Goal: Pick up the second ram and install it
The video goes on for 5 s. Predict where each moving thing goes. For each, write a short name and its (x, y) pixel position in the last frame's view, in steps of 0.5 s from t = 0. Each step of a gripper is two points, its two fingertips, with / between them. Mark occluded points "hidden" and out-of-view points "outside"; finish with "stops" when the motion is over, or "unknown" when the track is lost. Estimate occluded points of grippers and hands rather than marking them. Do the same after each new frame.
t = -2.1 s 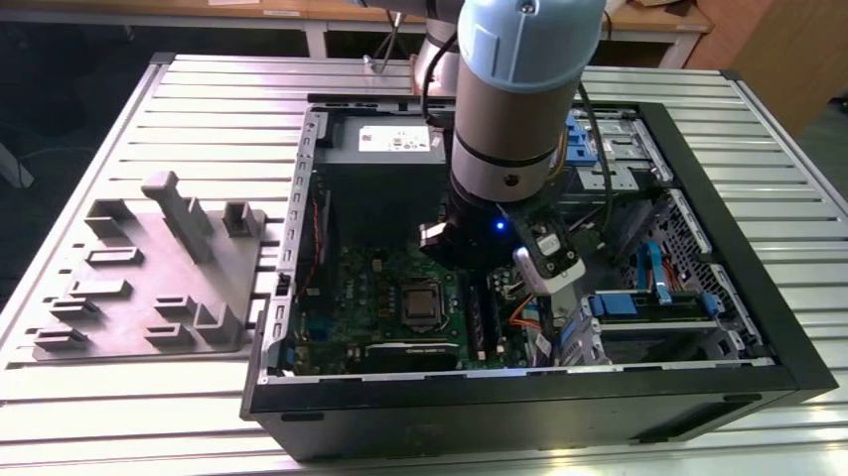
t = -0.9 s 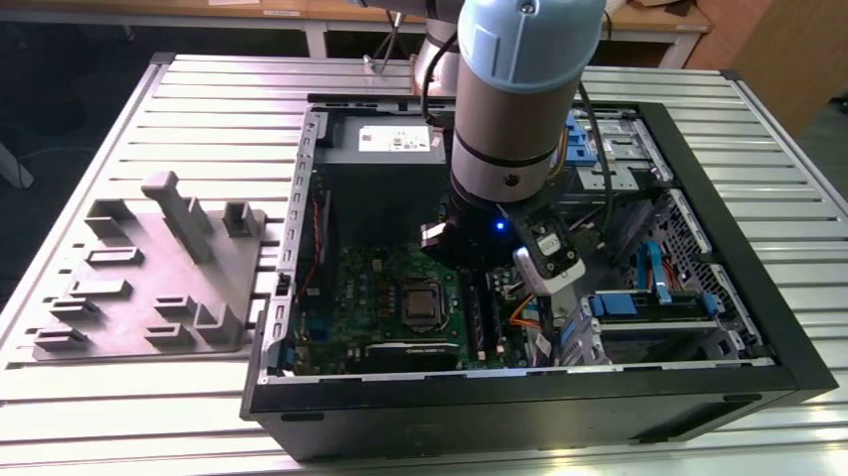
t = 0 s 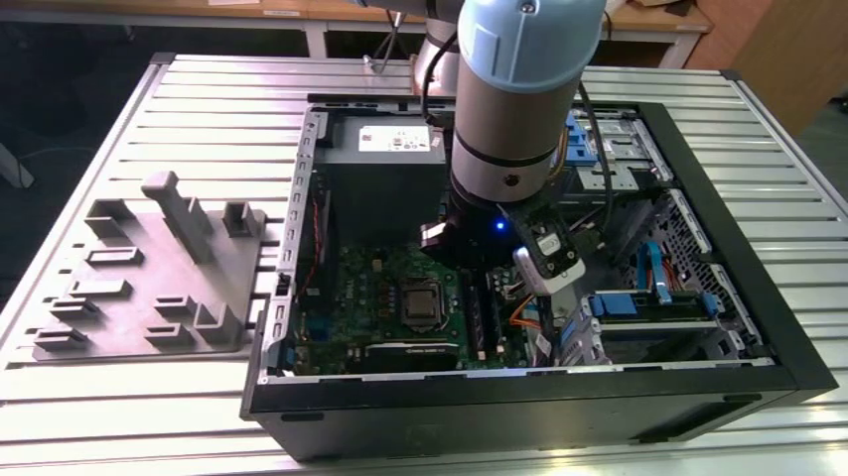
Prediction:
gripper: (476, 279)/(476, 279) (476, 278)/(476, 278) (476, 278)/(476, 278) (475, 272)/(475, 272) (474, 263)/(474, 263) (473, 256)/(473, 256) stops

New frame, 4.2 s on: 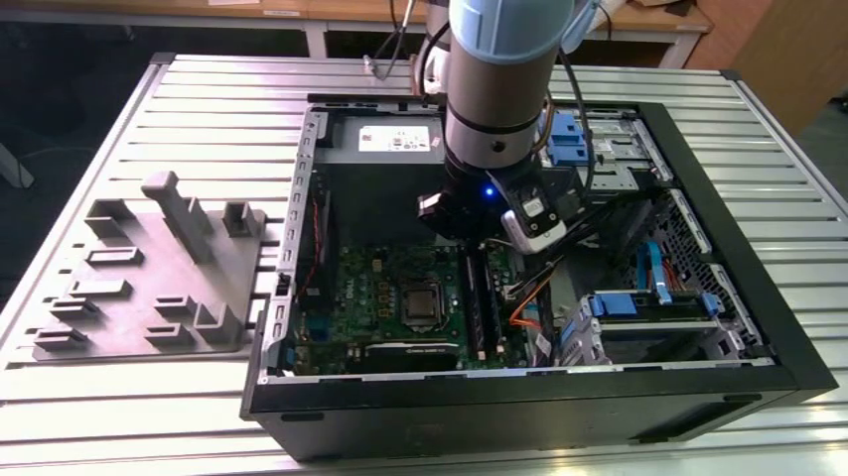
gripper: (470, 250)/(470, 250) (470, 251)/(470, 251) (470, 251)/(470, 251) (470, 252)/(470, 252) (470, 252)/(470, 252) (471, 246)/(471, 246) (472, 245)/(472, 245) (473, 255)/(473, 255) (475, 266)/(475, 266) (476, 277)/(476, 277) (478, 287)/(478, 287)

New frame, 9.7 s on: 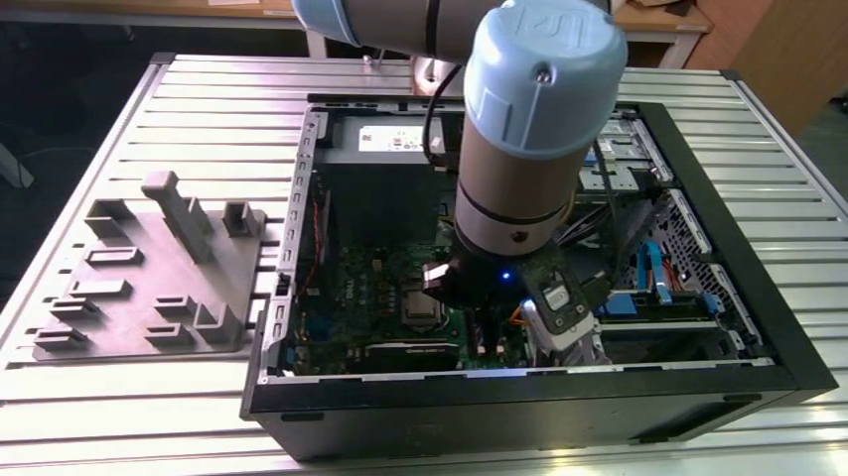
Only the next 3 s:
gripper: (479, 314)/(479, 314) (482, 307)/(482, 307) (484, 303)/(484, 303) (483, 302)/(483, 302) (482, 292)/(482, 292) (480, 281)/(480, 281) (480, 278)/(480, 278)

